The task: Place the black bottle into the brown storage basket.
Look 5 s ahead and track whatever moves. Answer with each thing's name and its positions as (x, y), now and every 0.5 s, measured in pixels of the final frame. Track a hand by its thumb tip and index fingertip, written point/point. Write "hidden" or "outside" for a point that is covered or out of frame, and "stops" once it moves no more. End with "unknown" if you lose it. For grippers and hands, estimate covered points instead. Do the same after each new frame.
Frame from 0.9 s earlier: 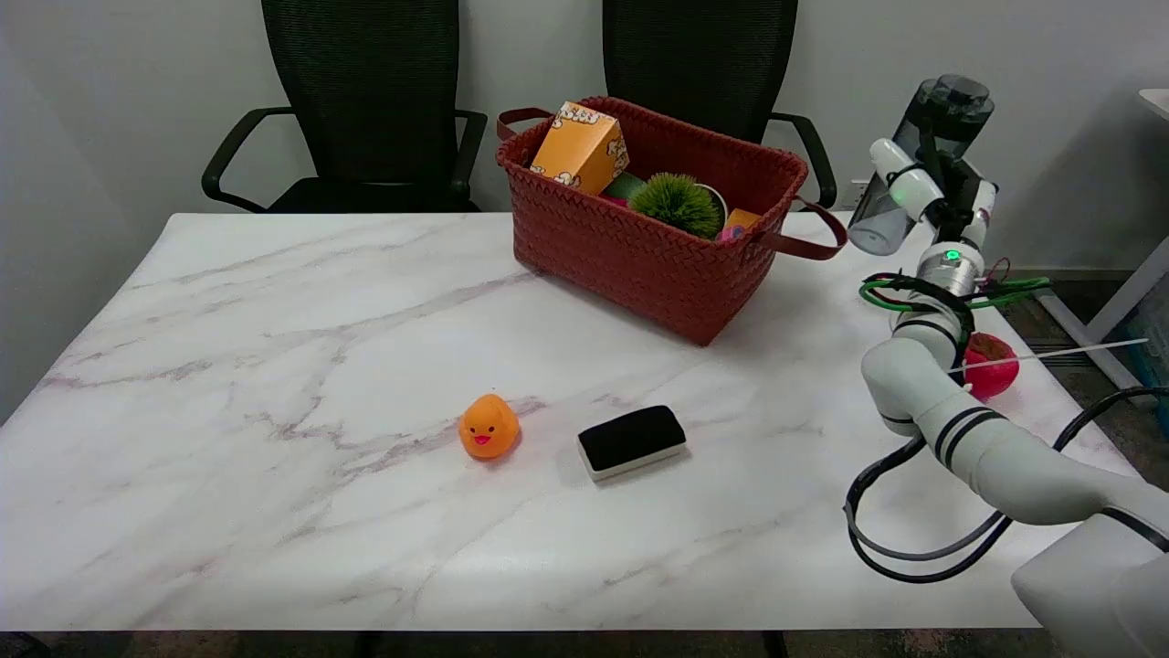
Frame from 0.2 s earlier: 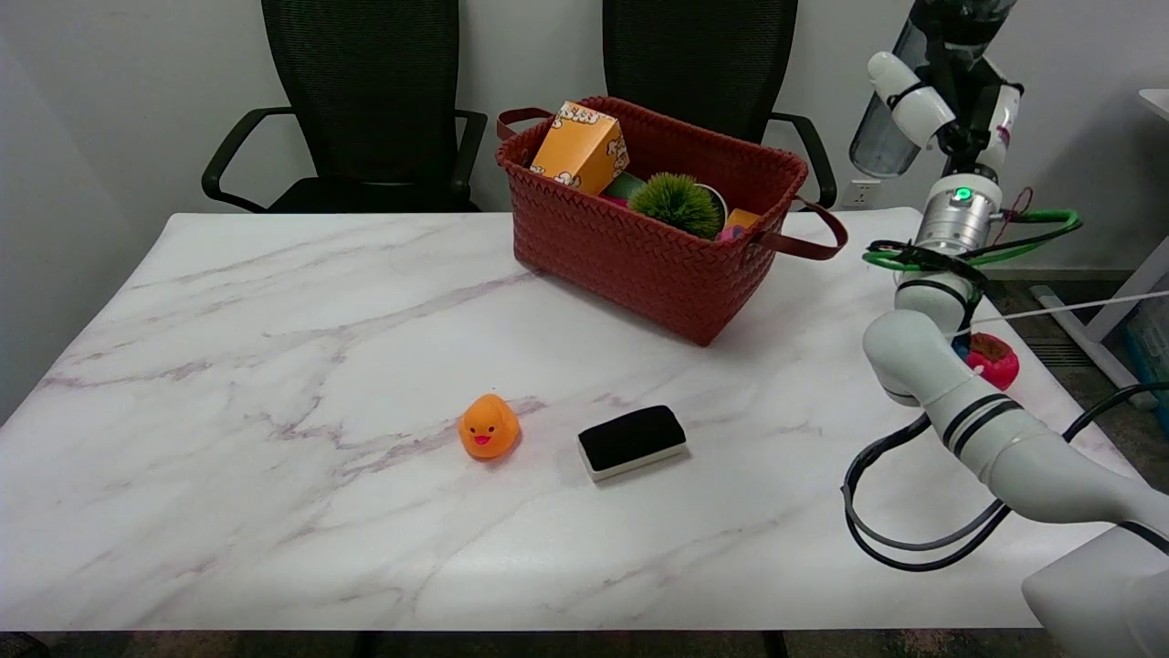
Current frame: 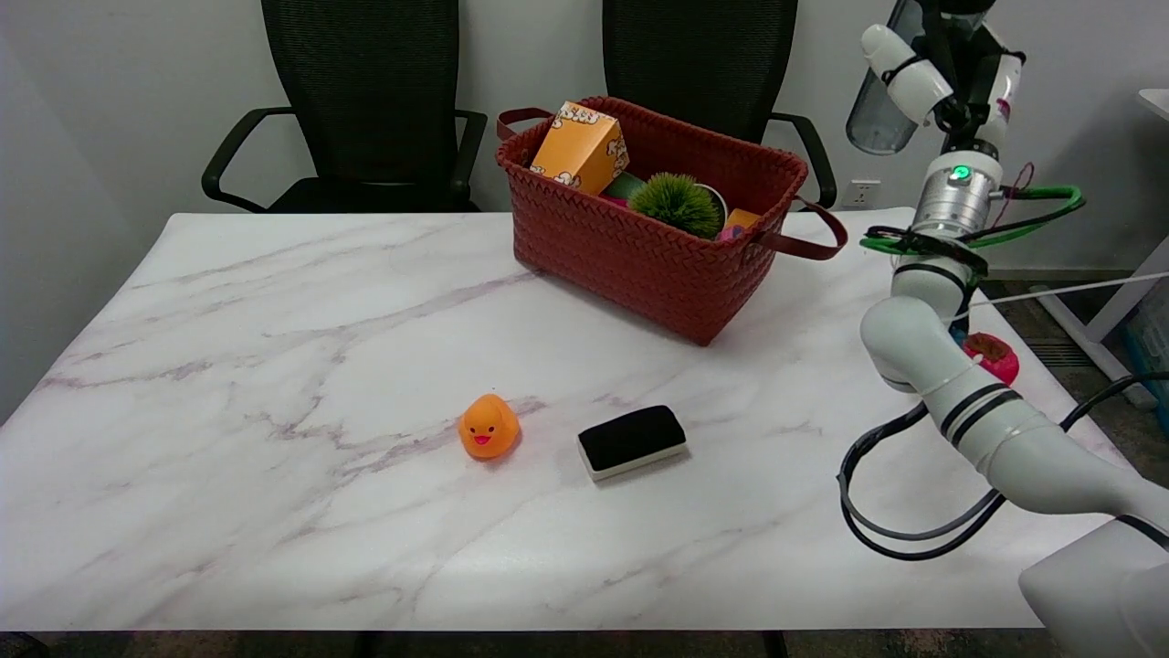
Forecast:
black translucent bottle: (924, 37) (858, 19) (791, 19) (740, 48) (722, 84) (721, 110) (717, 126) (701, 161) (692, 183) stops
white five-fingered robot hand: (871, 35)/(917, 2) (807, 15)/(852, 1) (743, 15)/(784, 2) (694, 49)/(732, 21) (676, 90)/(712, 58) (677, 116)/(711, 80) (671, 125)/(714, 84) (657, 129)/(734, 63) (651, 118)/(750, 37) (681, 79)/(792, 7) (767, 48)/(902, 0)

